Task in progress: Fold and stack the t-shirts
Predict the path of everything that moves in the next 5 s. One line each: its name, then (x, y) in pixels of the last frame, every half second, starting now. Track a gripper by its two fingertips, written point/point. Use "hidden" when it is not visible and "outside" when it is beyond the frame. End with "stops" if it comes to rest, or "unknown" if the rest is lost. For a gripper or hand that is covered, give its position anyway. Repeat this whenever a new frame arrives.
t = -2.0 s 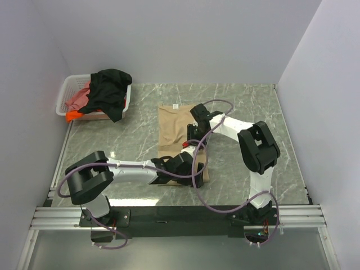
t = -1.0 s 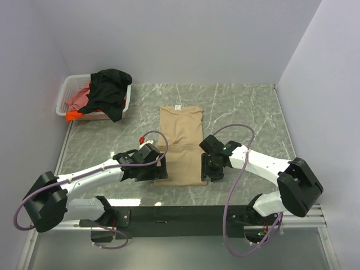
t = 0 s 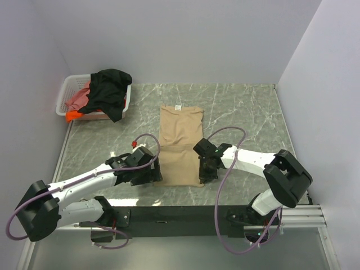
tan t-shirt: (181, 146) (181, 146) (181, 146) (181, 146) (181, 146) (181, 149) (182, 161) (187, 180) (189, 181) (189, 178) (189, 176)
robot's left gripper: (144, 182)/(162, 179) (143, 185)/(155, 183) (144, 182)/(156, 180) (146, 183)/(156, 181) (153, 184)/(157, 184) (157, 184)/(157, 184) (157, 199)/(157, 199) (157, 211)/(157, 211) (168, 201)/(168, 201) (162, 177)/(162, 177) (167, 162)/(167, 162)
robot's right gripper: (201, 183)/(201, 183) (201, 182)/(201, 182) (200, 182)/(200, 182) (200, 182)/(200, 182) (200, 182)/(200, 182) (201, 182)/(201, 182) (207, 193)/(207, 193) (214, 213)/(214, 213) (210, 207)/(210, 207) (210, 184)/(210, 184) (212, 171)/(212, 171)

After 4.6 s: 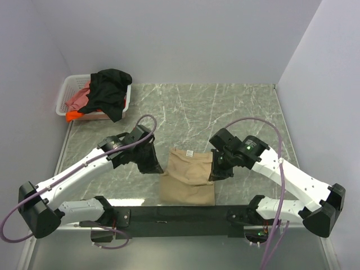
tan t-shirt: (189, 178) (190, 175) (190, 174) (192, 172) (192, 172) (192, 172) (191, 172) (189, 172) (189, 172) (187, 172) (198, 157)
robot's left gripper: (162, 172)/(162, 172) (168, 161)/(168, 161) (173, 153)/(173, 153) (165, 153)/(175, 151) (173, 142)/(189, 140) (187, 162)/(203, 163) (184, 167)/(200, 167) (176, 166)/(194, 165) (164, 175)/(182, 174) (165, 175)/(183, 174) (164, 170)/(182, 168)
robot's right gripper: (210, 179)/(210, 179) (212, 168)/(212, 168) (212, 165)/(212, 165) (215, 160)/(216, 160) (213, 150)/(222, 152) (207, 172)/(215, 174) (208, 184)/(217, 186) (207, 177)/(219, 181) (203, 173)/(214, 176) (192, 173)/(199, 174) (203, 164)/(204, 164)

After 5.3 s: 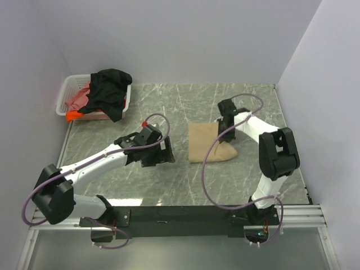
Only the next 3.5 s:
tan t-shirt: (210, 143) (243, 118) (258, 114) (266, 113) (269, 114) stops
robot's left gripper: (156, 164)/(174, 161) (146, 173)/(165, 168) (142, 180)/(161, 174) (140, 182)/(159, 176) (141, 181)/(160, 175) (138, 179)/(158, 173) (137, 168)/(156, 161) (137, 162)/(155, 155)
robot's right gripper: (222, 143)/(223, 143) (254, 117)/(255, 117) (267, 115)/(268, 115) (274, 113)/(283, 112) (262, 104)/(278, 104) (247, 115)/(262, 117) (230, 107)/(246, 110) (201, 154)/(216, 155)

